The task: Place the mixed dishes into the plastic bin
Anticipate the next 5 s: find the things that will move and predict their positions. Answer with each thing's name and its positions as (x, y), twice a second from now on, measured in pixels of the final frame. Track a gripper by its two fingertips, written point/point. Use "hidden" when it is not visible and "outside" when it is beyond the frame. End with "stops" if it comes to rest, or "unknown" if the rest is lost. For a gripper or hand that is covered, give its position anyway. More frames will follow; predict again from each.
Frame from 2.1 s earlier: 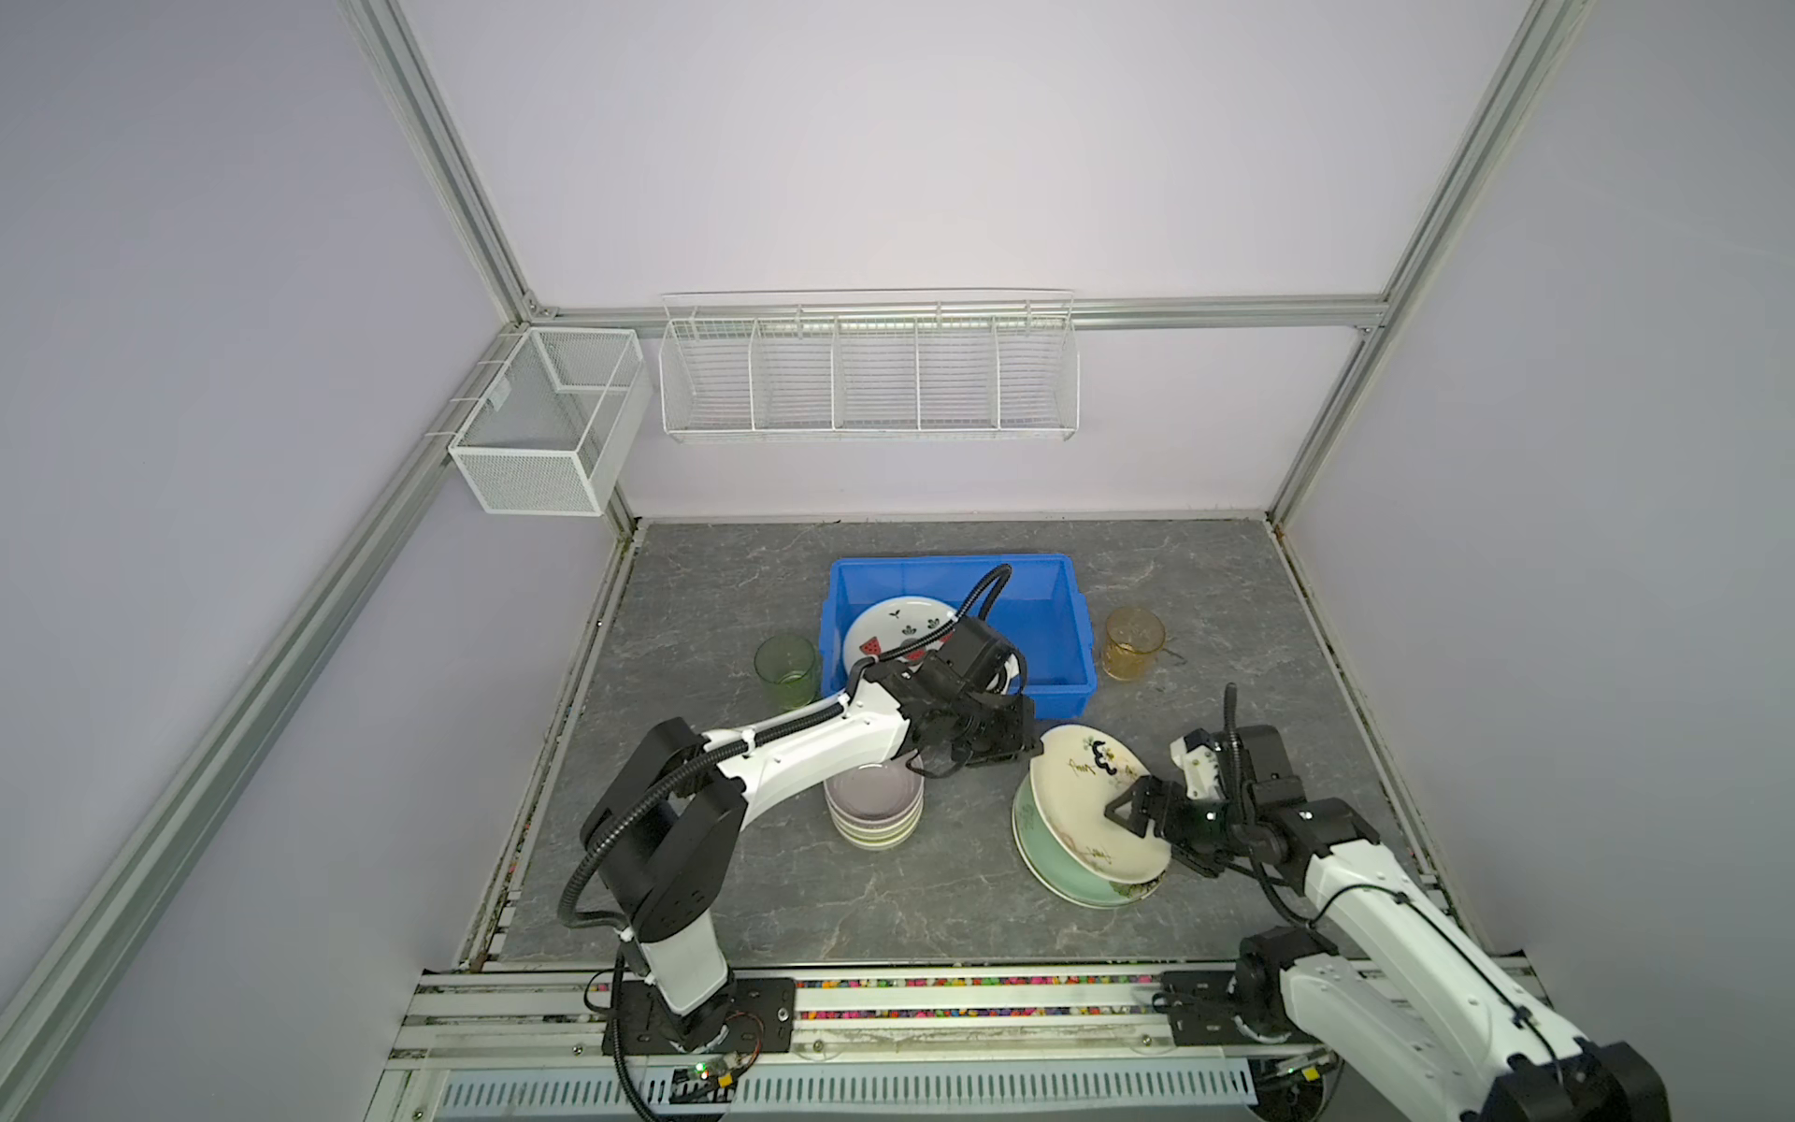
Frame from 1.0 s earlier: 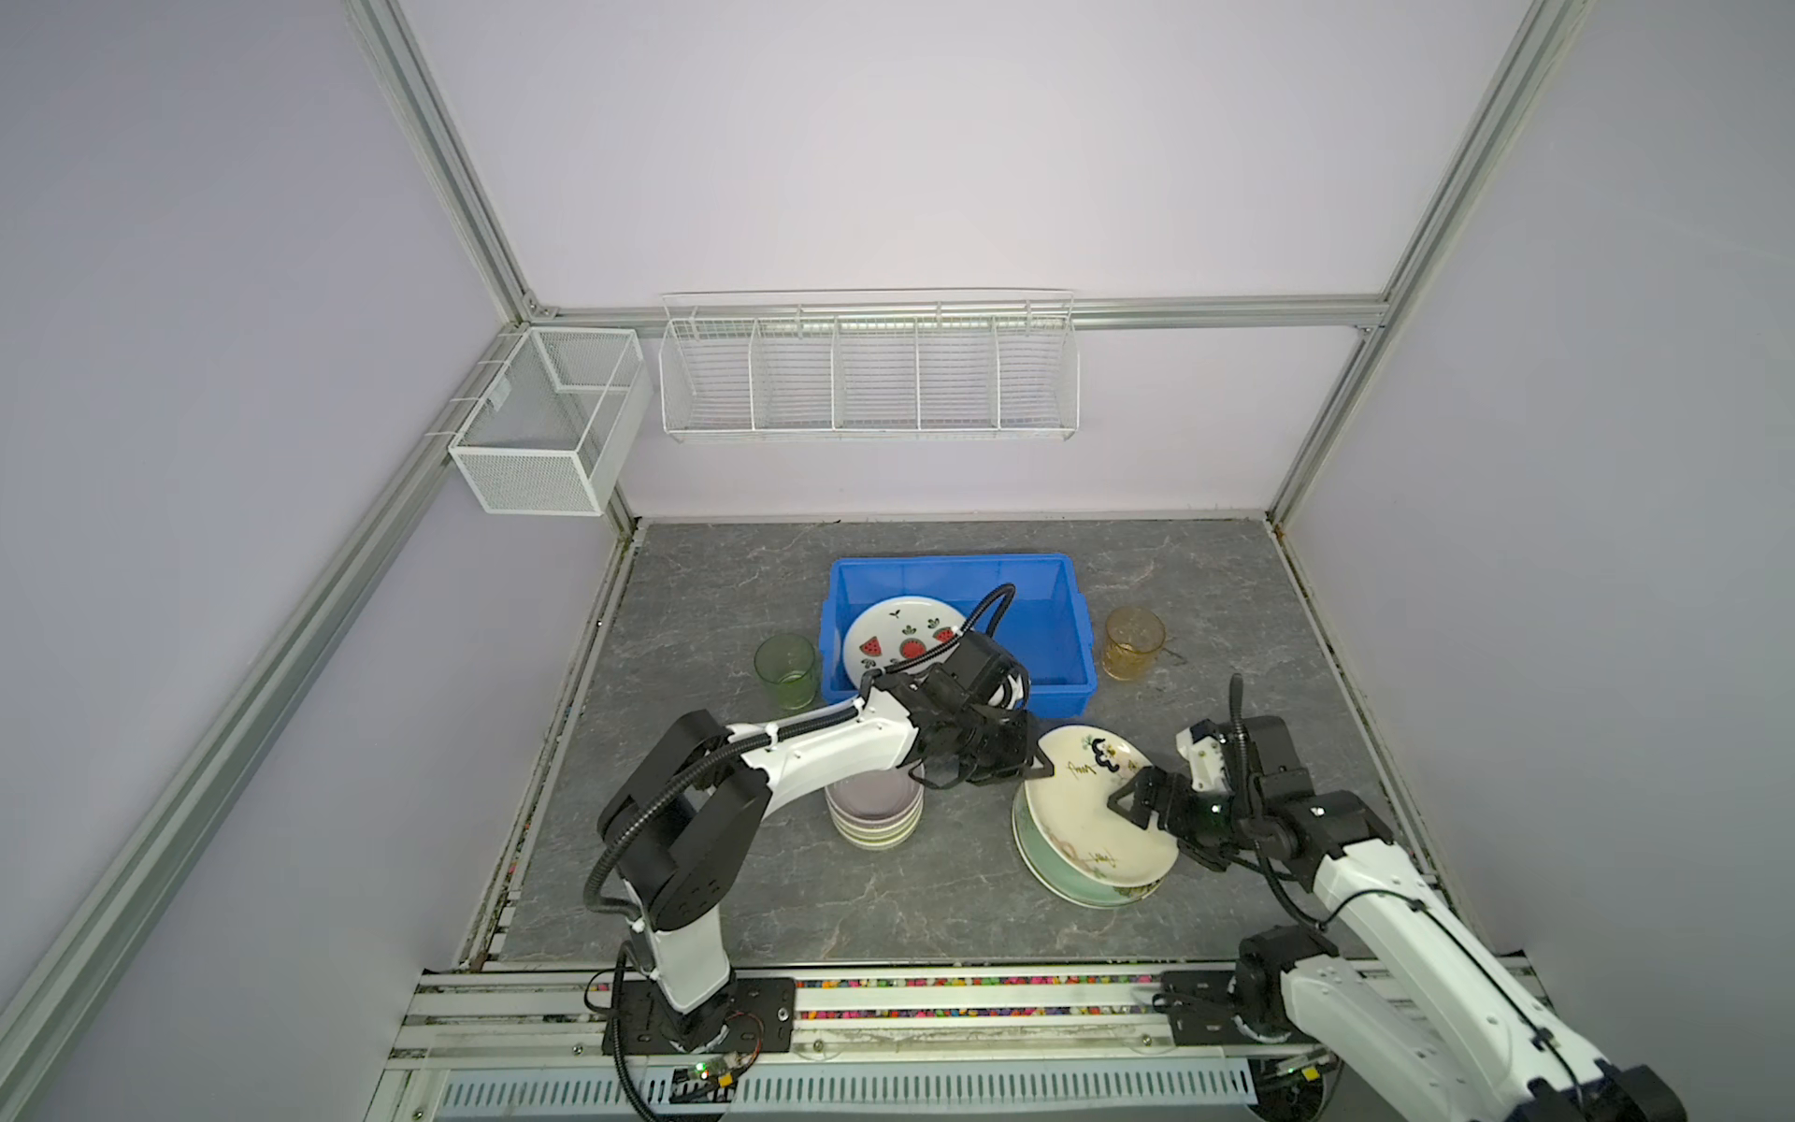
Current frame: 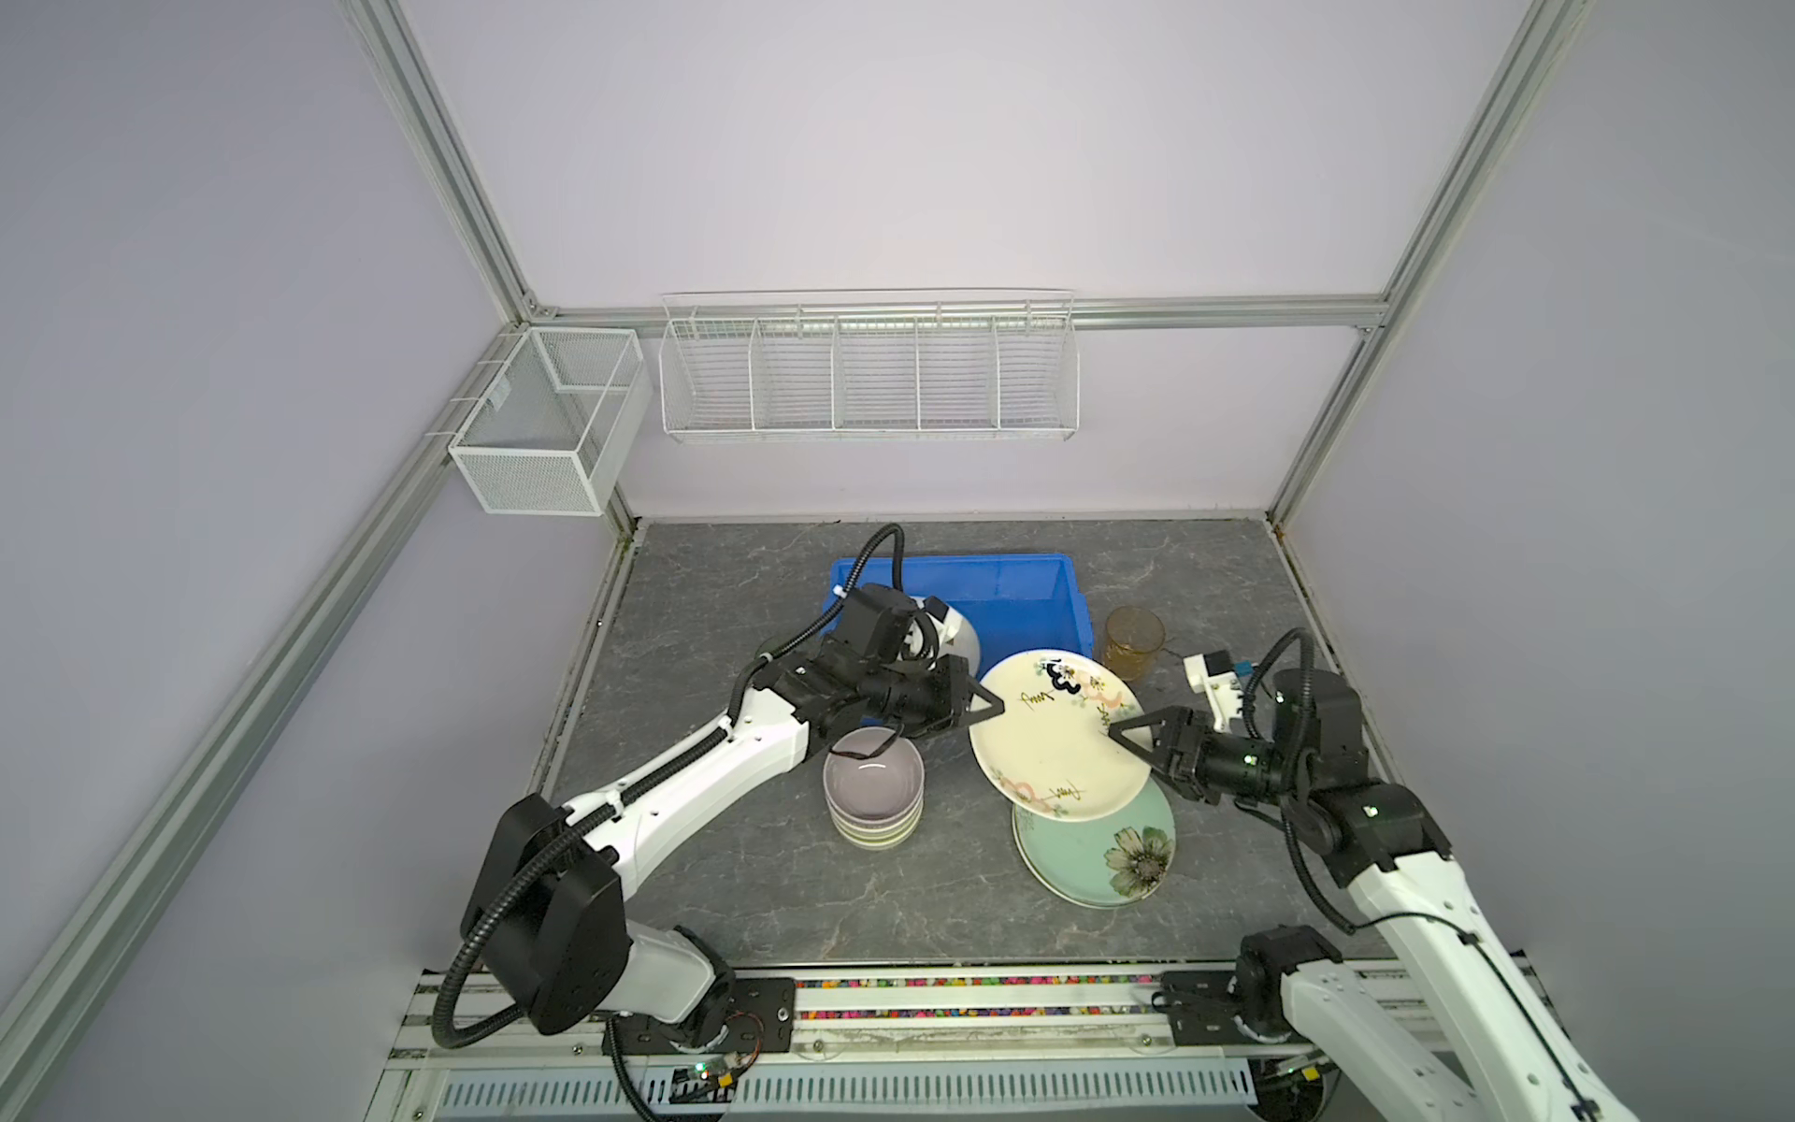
cream floral plate: (1060, 735) (1054, 721) (1050, 688) (1009, 645) (963, 626) (931, 623) (920, 630) (912, 637) stops
robot's left gripper: (997, 710)/(1000, 709) (992, 698)/(995, 697) (973, 710)/(1015, 691) (836, 642)/(885, 613) (819, 652)/(870, 621) (824, 652)/(875, 620) (826, 652)/(876, 620) (825, 659)/(876, 628) (824, 665)/(875, 635) (820, 673)/(873, 644) (936, 705)/(998, 695)
robot's right gripper: (1108, 730)/(1124, 748) (1102, 722)/(1107, 730) (1100, 705)/(1103, 708) (1060, 633)/(1064, 636) (993, 606)/(997, 609) (971, 611)/(975, 614) (955, 622)/(959, 625) (949, 623)/(961, 631) (958, 638)/(974, 645) (951, 633)/(985, 641) (1020, 657)/(1074, 660)

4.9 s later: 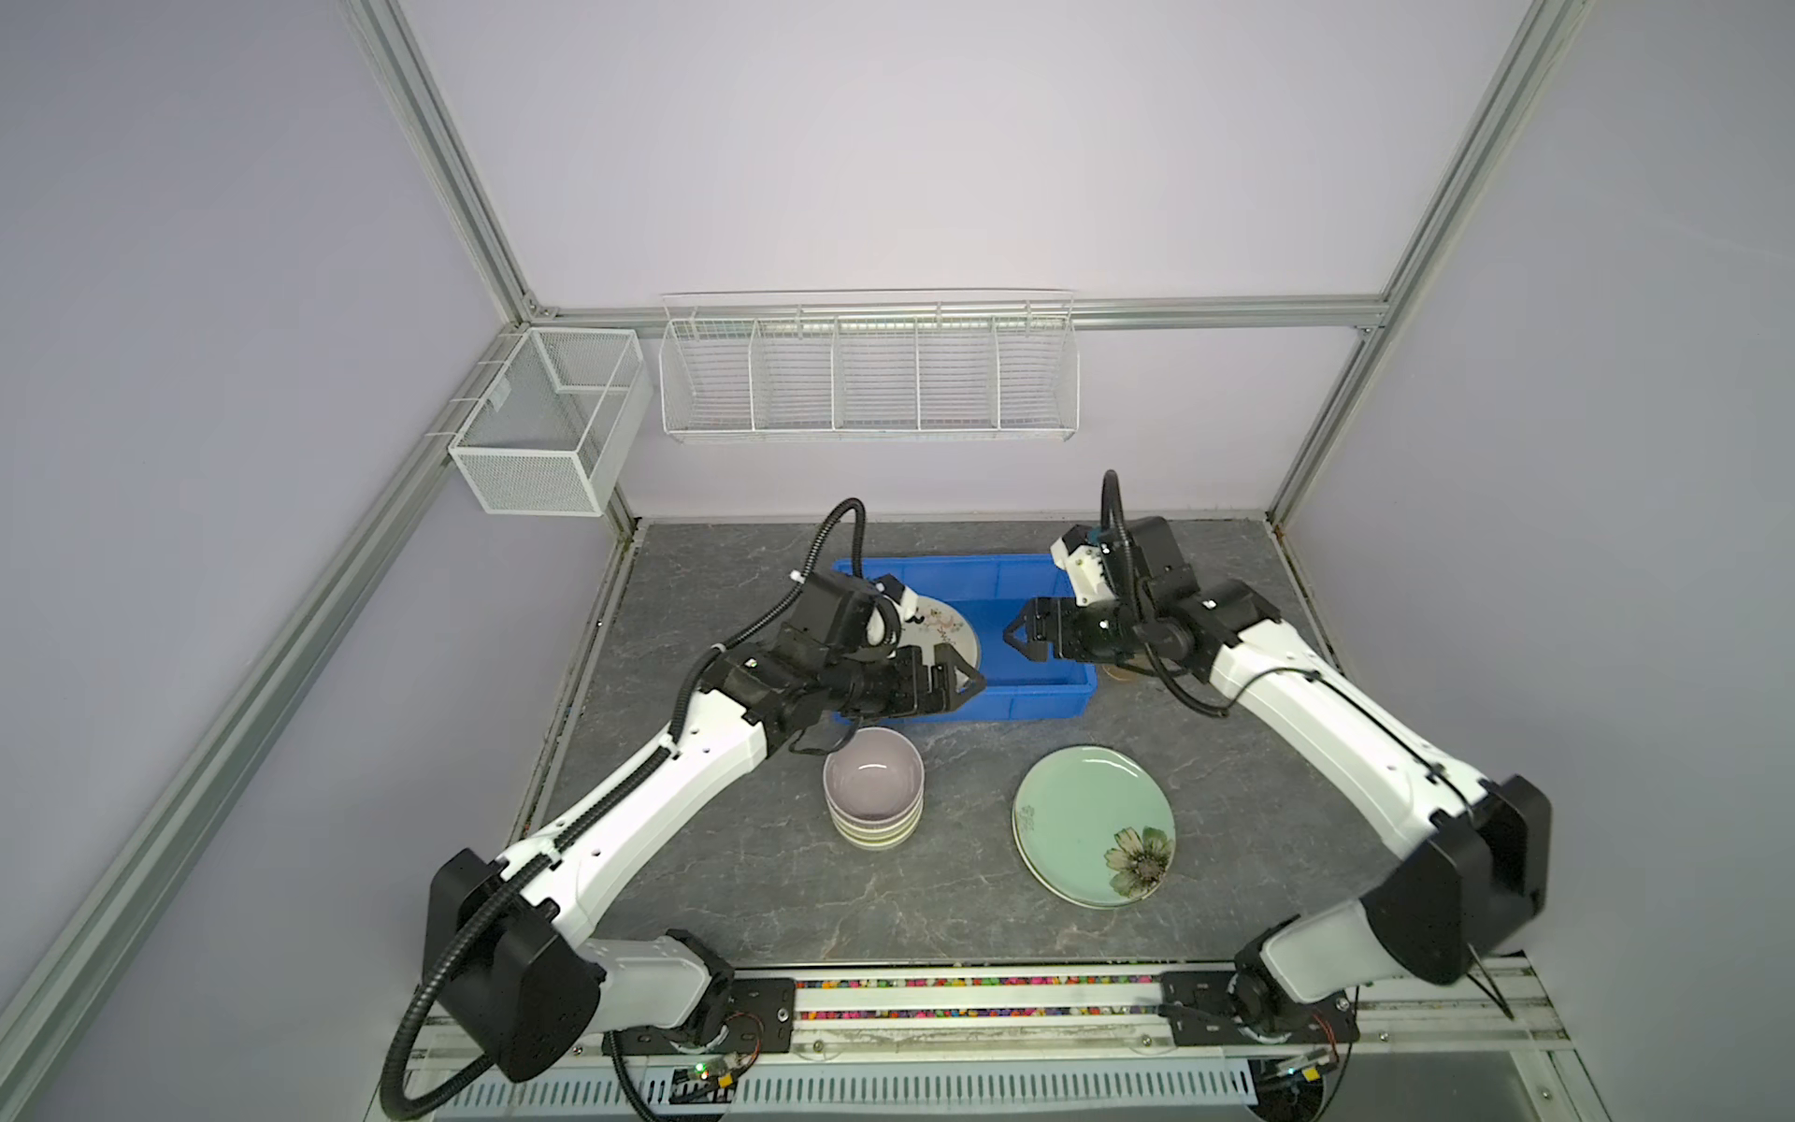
robot's left gripper: (919, 696)/(980, 684) (987, 743)/(1052, 736) (996, 783)/(1064, 778) (1001, 794)/(1068, 791) (1005, 794)/(1072, 791) (1005, 795)/(1073, 792) (1015, 797)/(1082, 794) stops
robot's right gripper: (1005, 637)/(1058, 641) (1102, 769)/(1163, 781) (1133, 805)/(1191, 834) (1125, 808)/(1180, 837) (1116, 808)/(1169, 835) stops

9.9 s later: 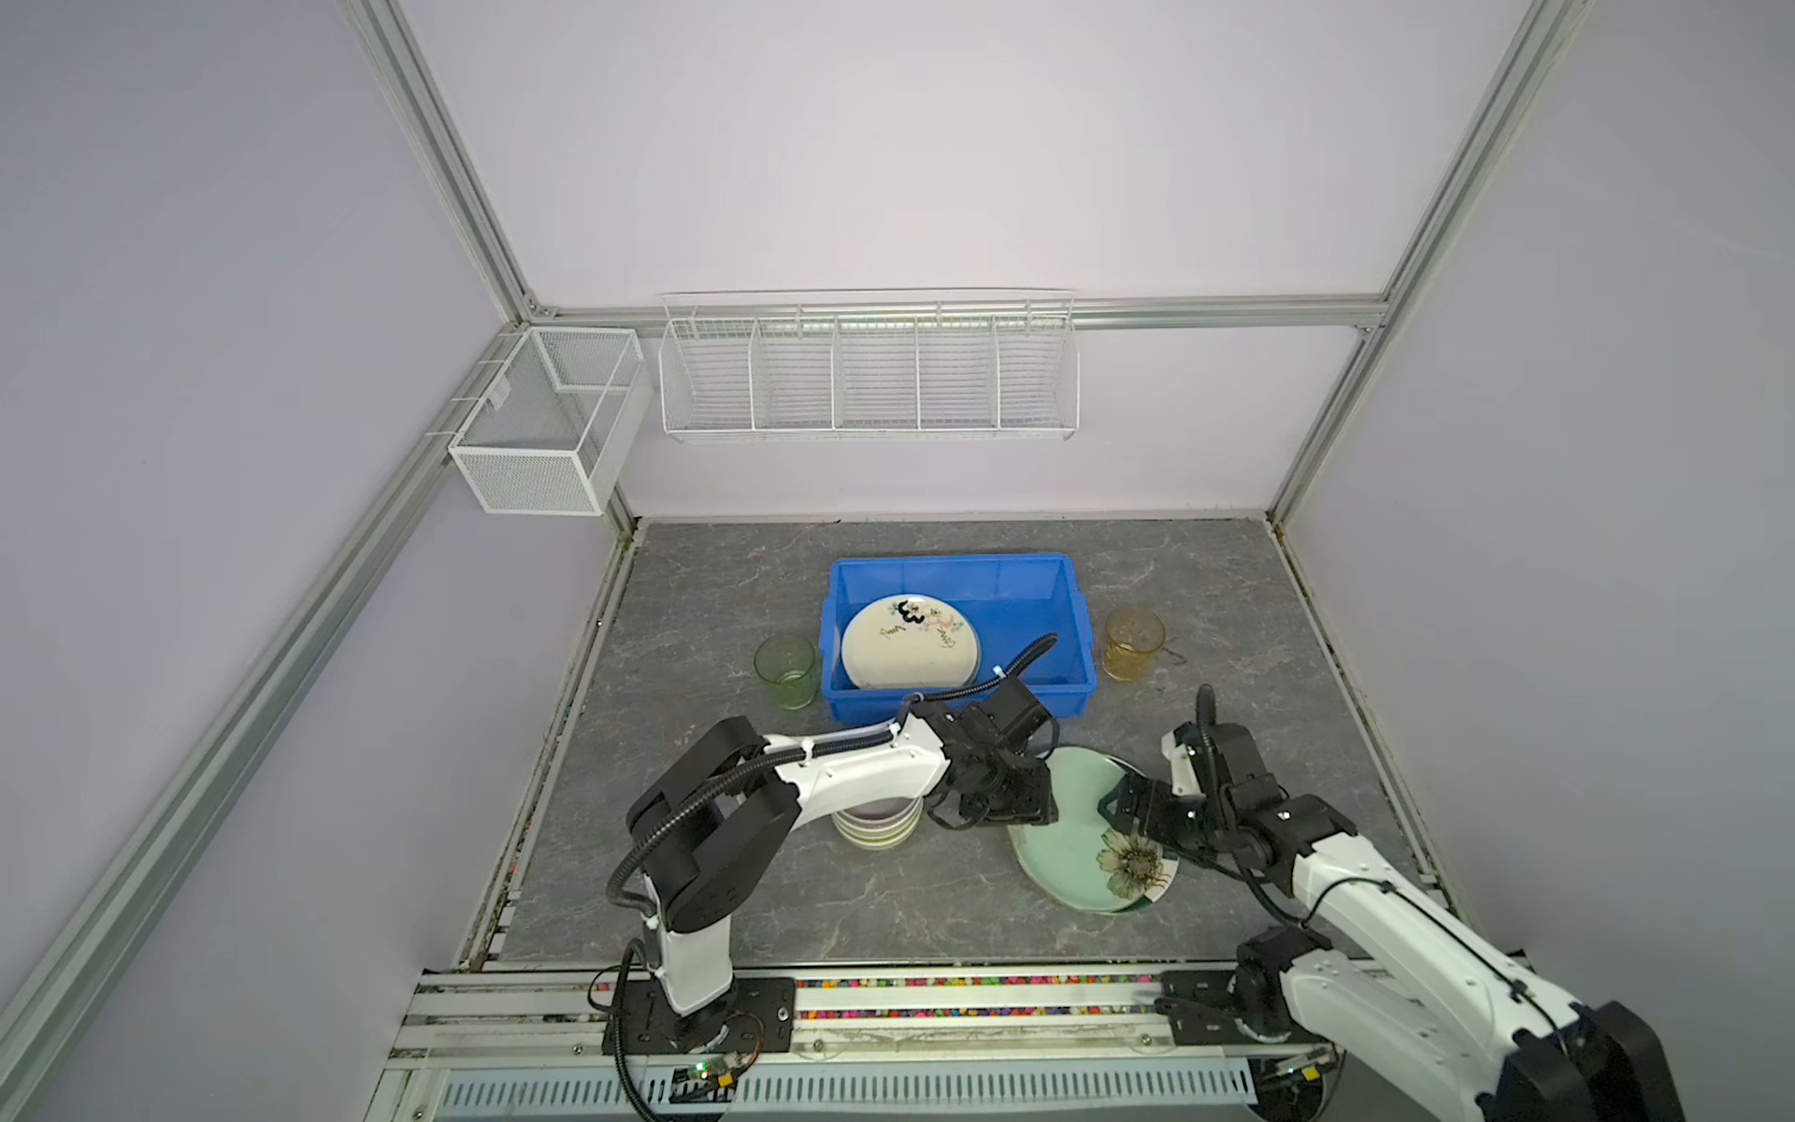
mint green flower plate: (1085, 827) (1089, 826) (1091, 822) (1090, 819) (1083, 816) (1081, 786) (1080, 758) (1074, 750) (1071, 734) (1062, 718) (1057, 699)
robot's left gripper: (1022, 820)/(1058, 819) (1034, 816)/(1047, 815) (1035, 811)/(1044, 810) (1037, 801)/(1043, 801) (1036, 796)/(1040, 796) (1030, 766)/(1033, 766) (1014, 736)/(1017, 735) (1005, 738)/(1008, 737) (1005, 726)/(1008, 725) (994, 710)/(996, 708) (968, 708)/(988, 700)
robot's right gripper: (1099, 807)/(1154, 832) (1099, 810)/(1154, 834) (1099, 808)/(1154, 832) (1099, 805)/(1153, 828) (1099, 785)/(1153, 805) (1117, 761)/(1168, 785) (1116, 745)/(1156, 769) (1111, 726)/(1130, 744) (1116, 727)/(1123, 734) (1119, 709)/(1121, 712) (1110, 691)/(1113, 694)

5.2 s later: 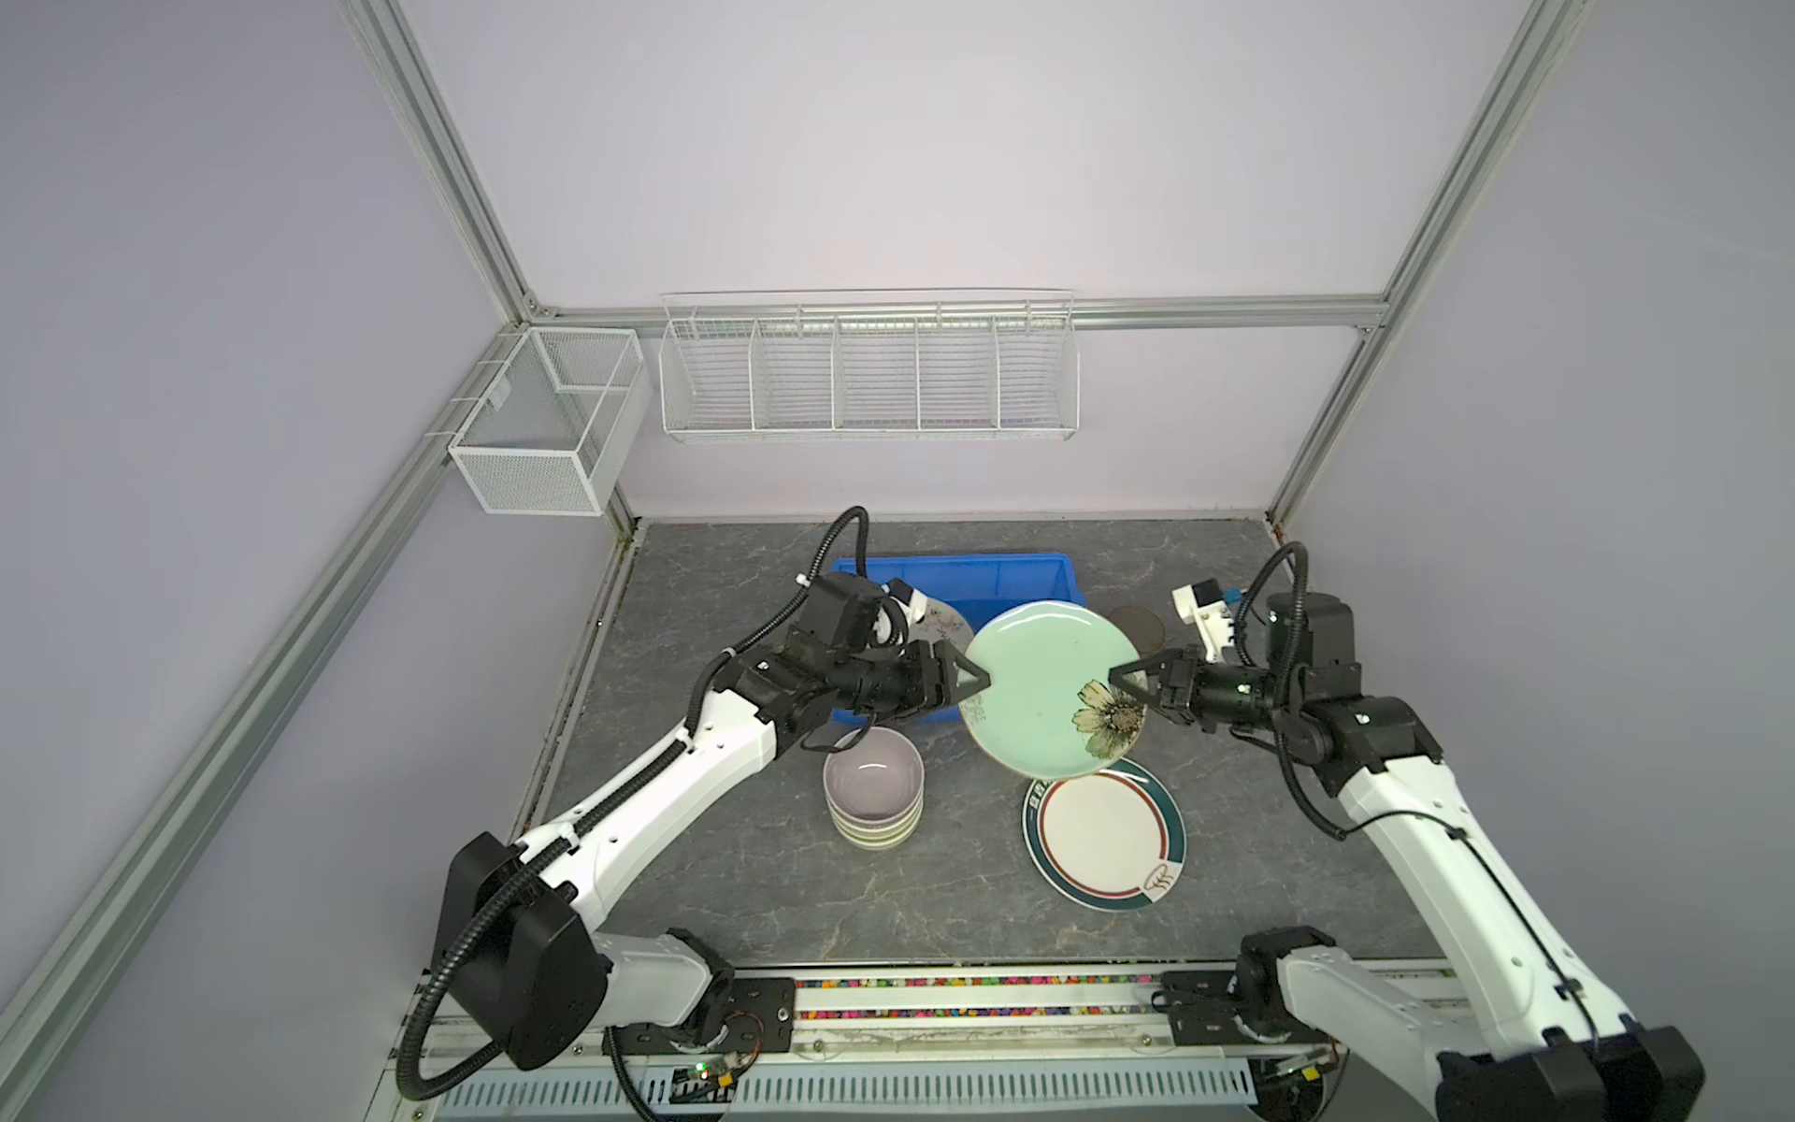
mint green flower plate: (1055, 690) (1017, 648) (968, 614) (942, 619) (917, 624) (909, 630) stops
robot's left gripper: (947, 696)/(985, 681) (848, 657)/(900, 628) (784, 616)/(851, 602) (777, 612)/(842, 596) (780, 614)/(844, 598) (780, 616)/(845, 600) (781, 626)/(845, 610) (762, 634)/(821, 610) (777, 627)/(838, 605) (923, 674)/(991, 668) (972, 734)/(1041, 733)
robot's right gripper: (1109, 676)/(1112, 678) (1079, 630)/(1082, 632) (1012, 596)/(1016, 598) (974, 597)/(978, 600) (956, 611)/(959, 613) (946, 615)/(962, 626) (950, 624)/(977, 637) (949, 628)/(982, 632) (985, 605)/(1035, 604) (1092, 710)/(1156, 714) (1142, 800)/(1203, 826)

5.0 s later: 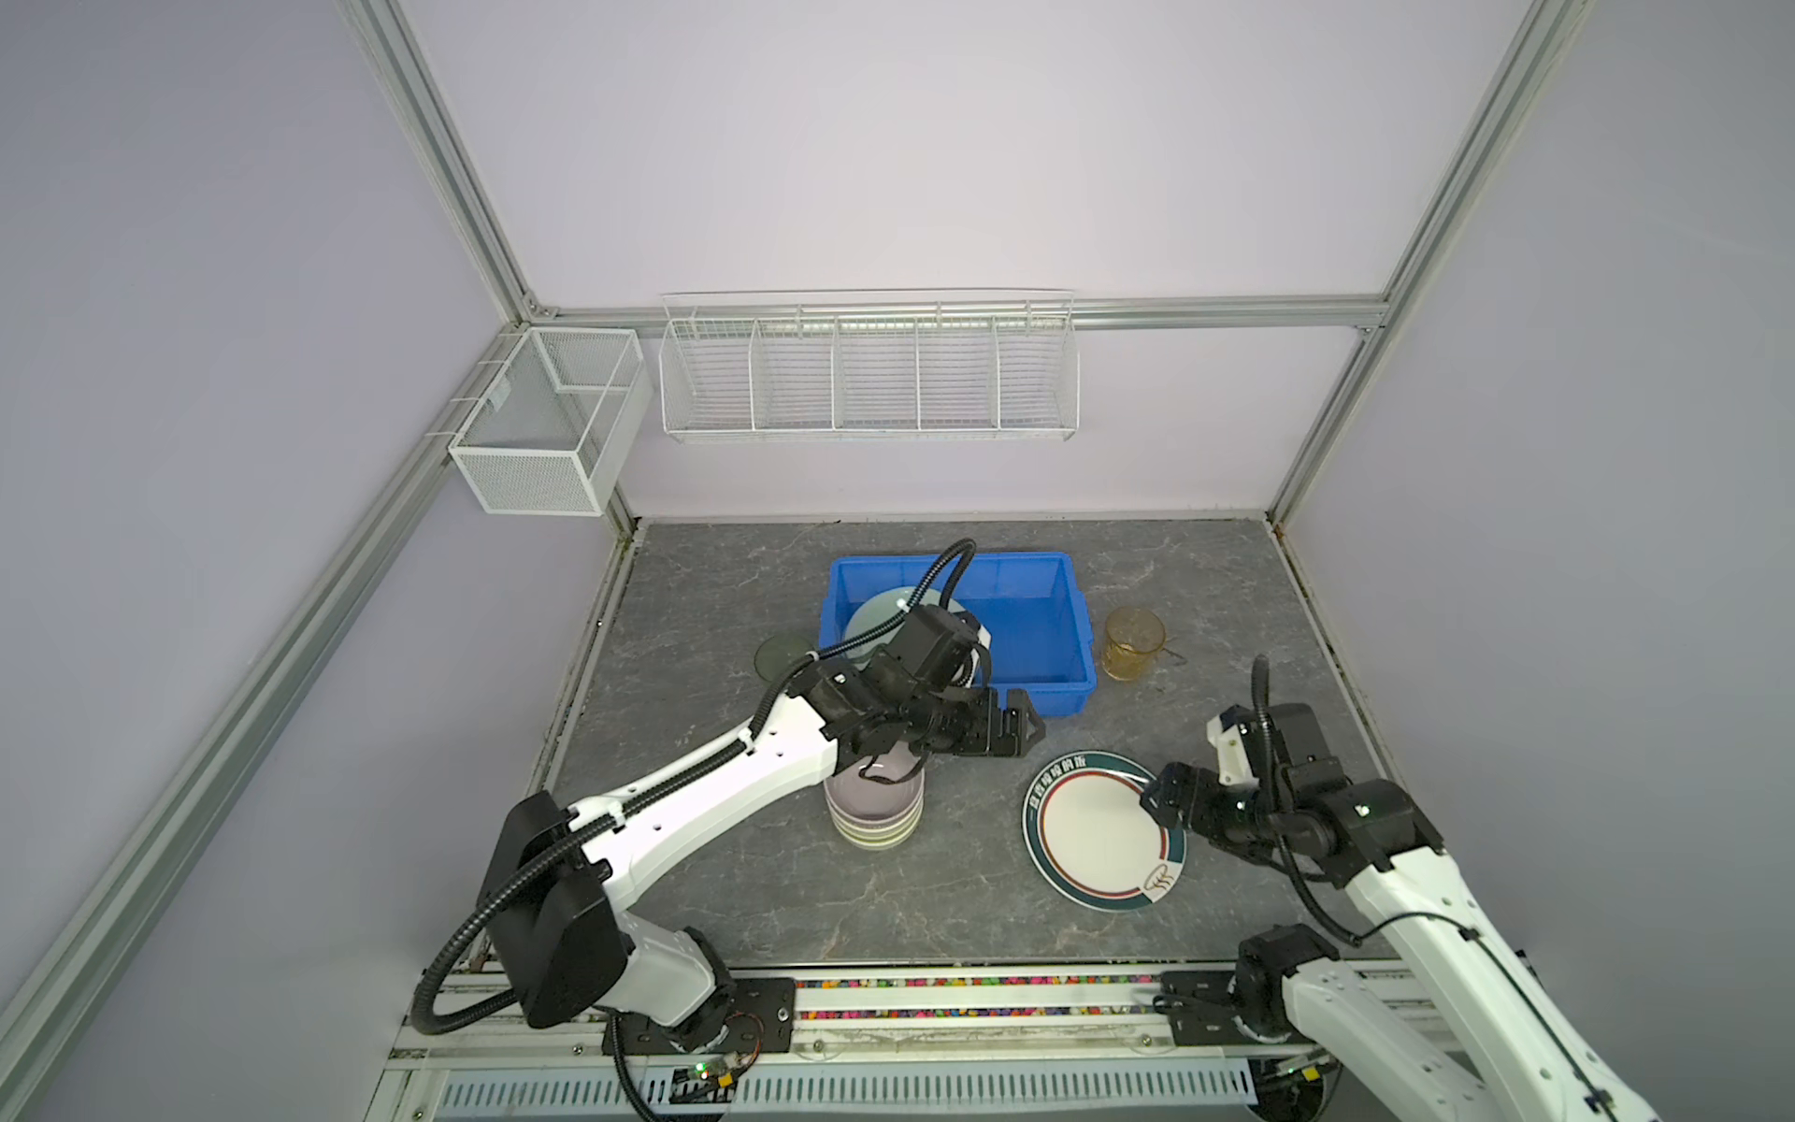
robot's left gripper: (972, 734)/(1041, 733) (1000, 776)/(1064, 777) (1013, 799)/(1075, 801) (1027, 801)/(1083, 803) (1033, 797)/(1087, 800) (1024, 792)/(1080, 797) (1026, 801)/(1080, 806) (1035, 802)/(1085, 803) (1035, 801)/(1085, 801) (1040, 806)/(1090, 805) (1062, 789)/(1113, 789)
robot's right gripper: (1142, 800)/(1203, 826) (1147, 820)/(1203, 855) (1141, 810)/(1197, 845) (1139, 818)/(1195, 853) (1136, 825)/(1190, 860) (1131, 822)/(1185, 857) (1127, 820)/(1180, 854) (1122, 819)/(1176, 855) (1129, 809)/(1176, 840) (1142, 805)/(1166, 822) (1161, 809)/(1166, 812)

